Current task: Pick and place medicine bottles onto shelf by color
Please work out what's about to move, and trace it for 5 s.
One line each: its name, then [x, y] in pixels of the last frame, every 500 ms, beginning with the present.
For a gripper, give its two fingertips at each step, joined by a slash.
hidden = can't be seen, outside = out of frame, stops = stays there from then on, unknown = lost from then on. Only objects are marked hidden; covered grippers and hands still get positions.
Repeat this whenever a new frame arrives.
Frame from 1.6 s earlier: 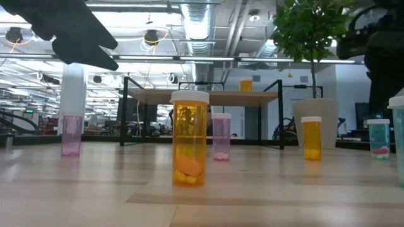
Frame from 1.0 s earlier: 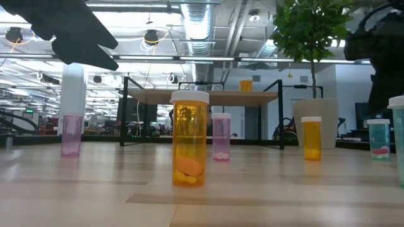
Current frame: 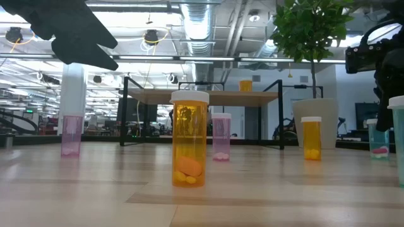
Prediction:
teal pill bottle with red and white pills: [379, 139] [341, 110] [303, 80] [264, 50] [249, 65] [249, 76] [248, 83] stops
robot's left gripper: [117, 67]/[115, 47] [117, 67]/[115, 47] [122, 60]/[120, 37] [128, 50]/[125, 23] [128, 50]/[124, 24] [127, 51]/[123, 26] stops
robot's right gripper: [381, 129]/[381, 130] [373, 120]/[373, 121] [298, 57]/[301, 64] [262, 37]/[267, 43] [248, 55]/[254, 58] [248, 72]/[254, 74] [248, 75]/[253, 77] [246, 75]/[252, 76] [248, 75]/[253, 77] [246, 81]/[254, 83] [246, 67]/[255, 70]

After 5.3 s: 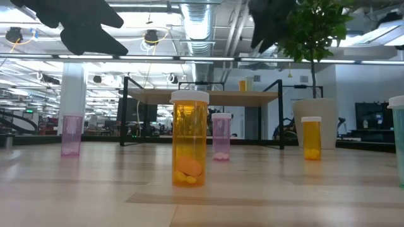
robot's left gripper: [127, 52]/[122, 26] [127, 51]/[122, 24] [129, 49]/[126, 22] [128, 49]/[125, 22] [130, 49]/[127, 22] stops
robot's right gripper: [252, 46]/[260, 51] [279, 16]/[282, 28] [296, 12]/[290, 35] [277, 33]/[276, 51] [254, 34]/[256, 52] [224, 87]/[231, 96] [217, 81]/[226, 92] [216, 75]/[225, 88] [214, 71]/[223, 85] [214, 72]/[223, 86] [221, 90]/[230, 99]

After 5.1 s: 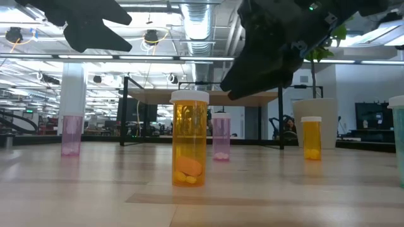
pink pill bottle with white cap: [221, 137] [221, 137] [221, 137] [214, 137] [203, 136] [200, 139] [194, 146] [190, 152] stops
robot's left gripper: [131, 47]/[130, 23] [131, 48]/[130, 23] [131, 48]/[129, 23] [131, 47]/[130, 24] [132, 47]/[130, 23] [132, 45]/[131, 20] [132, 45]/[130, 20] [156, 60]/[155, 22] [184, 126]/[204, 109] [167, 156]/[188, 154] [173, 155]/[181, 155]
robot's right gripper: [221, 90]/[230, 99] [222, 91]/[231, 100] [209, 57]/[219, 72] [212, 112]/[223, 116] [209, 109]/[219, 113] [195, 103]/[207, 110] [193, 126]/[205, 129] [228, 36]/[236, 50] outside/[272, 8] outside/[269, 14] outside/[269, 14]

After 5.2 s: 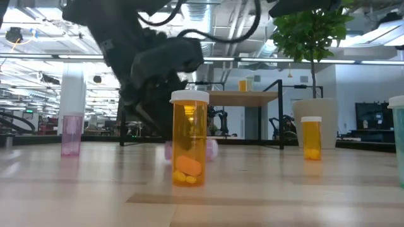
pink pill bottle with white cap: [191, 150] [193, 72] hidden hidden hidden hidden hidden hidden hidden [250, 52] [251, 60]
robot's left gripper: [183, 148]/[187, 148] [185, 70]/[188, 67] outside outside outside outside outside outside outside outside outside
robot's right gripper: outside/[271, 16] outside/[274, 9] outside outside outside outside outside outside outside [247, 30]/[253, 33] [247, 46]/[253, 48]

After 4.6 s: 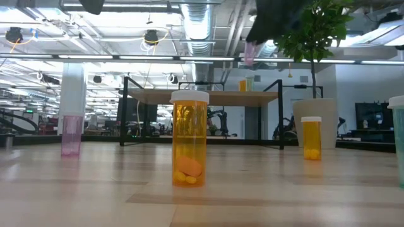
pink pill bottle with white cap: [250, 52] [251, 62] [252, 72] [252, 81] stops
robot's left gripper: outside outside outside [154, 1]/outside stops
robot's right gripper: [246, 41]/[253, 44] [250, 46]/[255, 49] [254, 59]/[260, 61] [250, 71]/[256, 72] [249, 72]/[255, 73] [245, 69]/[255, 72] [246, 67]/[256, 70] [259, 55]/[269, 57] [280, 6]/[286, 20] outside outside

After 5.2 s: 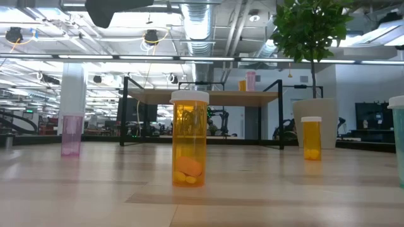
small teal pill bottle: hidden hidden hidden hidden hidden hidden hidden hidden hidden [150, 44] [186, 57]
robot's left gripper: outside [115, 18]/outside [40, 59]/[25, 43] outside outside outside outside outside [75, 66]/[74, 61] [142, 39]/[144, 35] [187, 52]/[189, 51]

